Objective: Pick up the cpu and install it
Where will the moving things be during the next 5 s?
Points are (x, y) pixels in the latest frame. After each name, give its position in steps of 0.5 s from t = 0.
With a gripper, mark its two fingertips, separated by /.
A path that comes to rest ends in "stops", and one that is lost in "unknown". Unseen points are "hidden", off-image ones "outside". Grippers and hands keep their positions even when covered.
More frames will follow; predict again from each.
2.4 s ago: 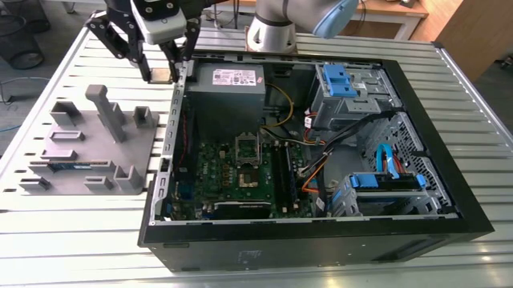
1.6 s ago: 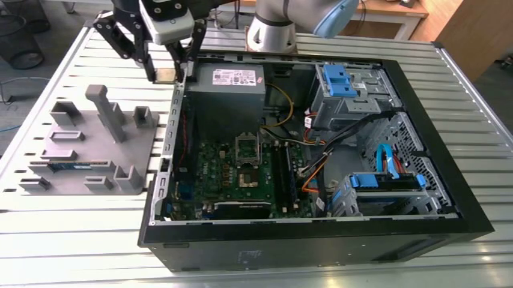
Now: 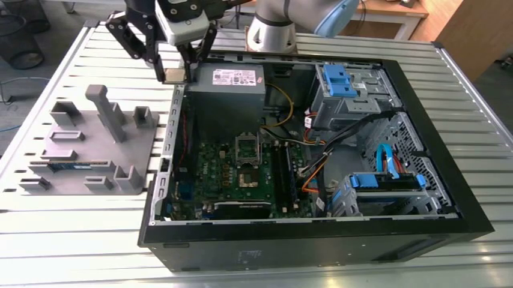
square silver CPU: (175, 76) (177, 76) (180, 76) (183, 76) (186, 76) (188, 76) (190, 76) (193, 76) (195, 77) (198, 77) (201, 77)
gripper: (190, 84)/(165, 84) (192, 84)/(168, 84) (195, 84)/(171, 84) (197, 84)/(173, 84) (200, 84)/(176, 84) (202, 84)/(178, 84) (205, 84)/(181, 84) (208, 84)/(184, 84) (210, 84)/(186, 84) (212, 84)/(188, 84) (215, 84)/(191, 84)

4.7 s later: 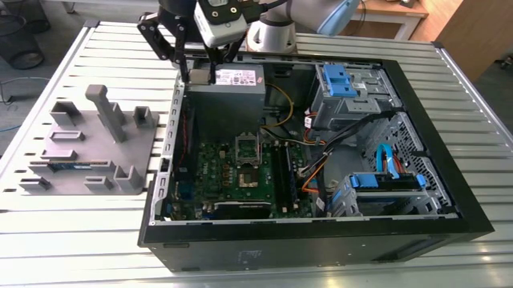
square silver CPU: (199, 77) (202, 77) (205, 77) (208, 77) (213, 77) (219, 77) (225, 78) (231, 78) (237, 78) stops
gripper: (213, 84)/(189, 84) (216, 84)/(192, 84) (218, 84)/(194, 84) (221, 84)/(197, 84) (227, 84)/(203, 84) (233, 84)/(209, 84) (239, 84)/(215, 84) (244, 84)/(221, 84) (251, 84)/(227, 84) stops

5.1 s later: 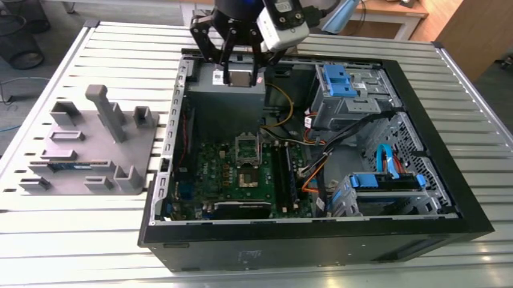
square silver CPU: (240, 78) (240, 79) (240, 80) (241, 80) (241, 82) (242, 83) (242, 84) (243, 85) (244, 86) (251, 87) (253, 89)
gripper: (253, 85)/(230, 84) (253, 86)/(230, 85) (254, 86)/(230, 86) (254, 87)/(231, 86) (254, 88)/(231, 87) (255, 89)/(231, 88) (255, 90)/(232, 90) (256, 92)/(233, 91) (257, 93)/(234, 92) (263, 93)/(240, 93) (267, 94)/(244, 94)

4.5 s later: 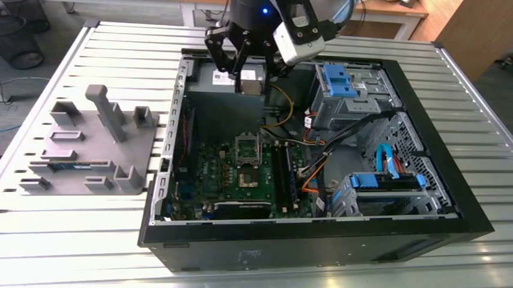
square silver CPU: (251, 87) (253, 89) (254, 92) (255, 97) (255, 103) (255, 110) (255, 115) (254, 120) (254, 124) (253, 127) (254, 129)
gripper: (263, 93)/(240, 93) (267, 94)/(244, 94) (268, 98)/(245, 98) (268, 103)/(245, 103) (269, 109)/(245, 108) (269, 115)/(246, 115) (269, 121)/(246, 120) (268, 126)/(246, 125) (268, 130)/(245, 130) (268, 133)/(245, 133) (268, 135)/(246, 135)

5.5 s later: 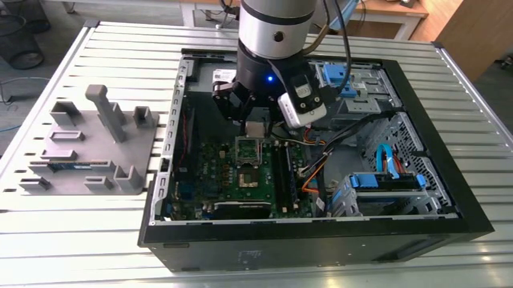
square silver CPU: (255, 130) (255, 131) (255, 133) (255, 137) (255, 137) (255, 138) (254, 138) (253, 138) (251, 139) stops
gripper: (269, 135)/(247, 135) (269, 136)/(247, 136) (269, 139)/(247, 139) (269, 142)/(247, 142) (269, 144)/(247, 144) (269, 143)/(247, 143) (269, 143)/(247, 143) (267, 144)/(246, 144) (267, 144)/(245, 144) (266, 146)/(244, 145) (265, 149)/(243, 148)

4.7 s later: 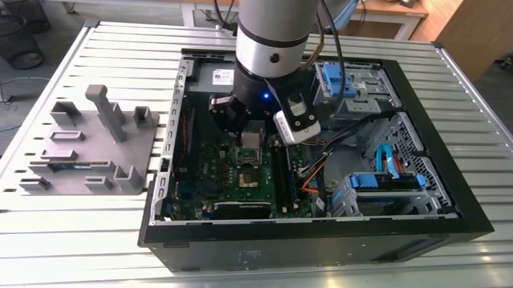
square silver CPU: (250, 140) (250, 143) (249, 147) (248, 150) (248, 153) (248, 155) (248, 156) (248, 158) (248, 162) (248, 165) (248, 169)
gripper: (265, 146)/(243, 146) (264, 150)/(243, 150) (263, 153)/(242, 153) (263, 156)/(242, 156) (263, 159)/(242, 159) (263, 161)/(242, 161) (263, 161)/(242, 161) (263, 164)/(242, 164) (263, 167)/(242, 167) (263, 171)/(242, 171) (263, 175)/(242, 175)

